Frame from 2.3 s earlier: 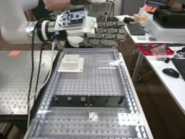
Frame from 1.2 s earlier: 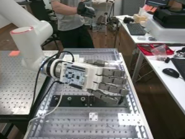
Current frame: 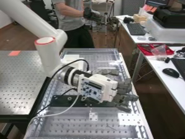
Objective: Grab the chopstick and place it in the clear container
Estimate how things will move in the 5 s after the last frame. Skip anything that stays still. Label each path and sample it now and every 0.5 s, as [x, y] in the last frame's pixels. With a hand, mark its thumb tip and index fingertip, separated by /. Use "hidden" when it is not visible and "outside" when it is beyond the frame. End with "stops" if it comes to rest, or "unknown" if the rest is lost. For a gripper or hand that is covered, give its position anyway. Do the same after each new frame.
five-fingered robot hand: [119, 73]/[130, 81] [121, 77]/[132, 82] [122, 78]/[131, 82] [123, 78]/[131, 82] [123, 78]/[131, 82] [124, 78]/[130, 82] [124, 77]/[130, 81] [124, 79]/[129, 81] [124, 81]/[129, 82] stops
gloved human hand: [100, 14]/[103, 19] [101, 15]/[103, 19] [101, 16]/[103, 20] stops

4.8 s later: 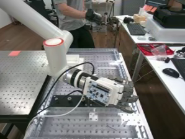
wooden chopstick: [124, 89] [126, 86] [127, 84] [129, 81] [124, 69] [119, 56] [113, 46] [105, 44] [103, 46] [105, 48] [106, 52]
five-fingered robot hand: [124, 83]/[130, 84] [126, 80]/[132, 82] [127, 77]/[134, 80] [129, 75]/[136, 77] [124, 62]/[130, 64] [118, 50]/[124, 51] [112, 40]/[116, 40] [104, 39]/[108, 40] [102, 41]/[106, 42] [104, 43]/[107, 44] [106, 46]/[109, 47]
gloved human hand: [102, 17]/[103, 20] [102, 15]/[104, 18] [103, 13]/[104, 16] [103, 11]/[104, 14] [100, 7]/[102, 10] [98, 3]/[99, 5] [95, 0]/[96, 2] [93, 1]/[95, 3] [94, 2]/[96, 5] [95, 2]/[97, 6] [96, 3]/[97, 6]

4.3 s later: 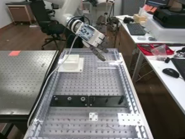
wooden chopstick: [104, 47] [105, 50] [107, 54] [108, 57] [109, 58] [109, 59] [108, 61] [107, 63] stops
five-fingered robot hand: [103, 41]/[106, 43] [105, 45]/[108, 46] [107, 48]/[110, 49] [108, 51]/[111, 52] [109, 53]/[112, 53] [109, 54]/[112, 55] [109, 54]/[113, 55] [109, 52]/[117, 56] [109, 42]/[119, 47] [109, 33]/[119, 38] [110, 26]/[122, 29]
gloved human hand: [95, 2]/[96, 5] [95, 3]/[97, 6] [96, 3]/[97, 7] [97, 4]/[98, 8] [97, 4]/[98, 8] [97, 5]/[99, 8] [97, 4]/[99, 8] [97, 3]/[99, 6] outside outside outside

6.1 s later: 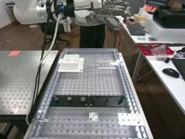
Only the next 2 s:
five-fingered robot hand: [115, 13]/[130, 8] [119, 13]/[136, 8] [123, 12]/[142, 7] [121, 14]/[140, 9] [119, 16]/[139, 12]

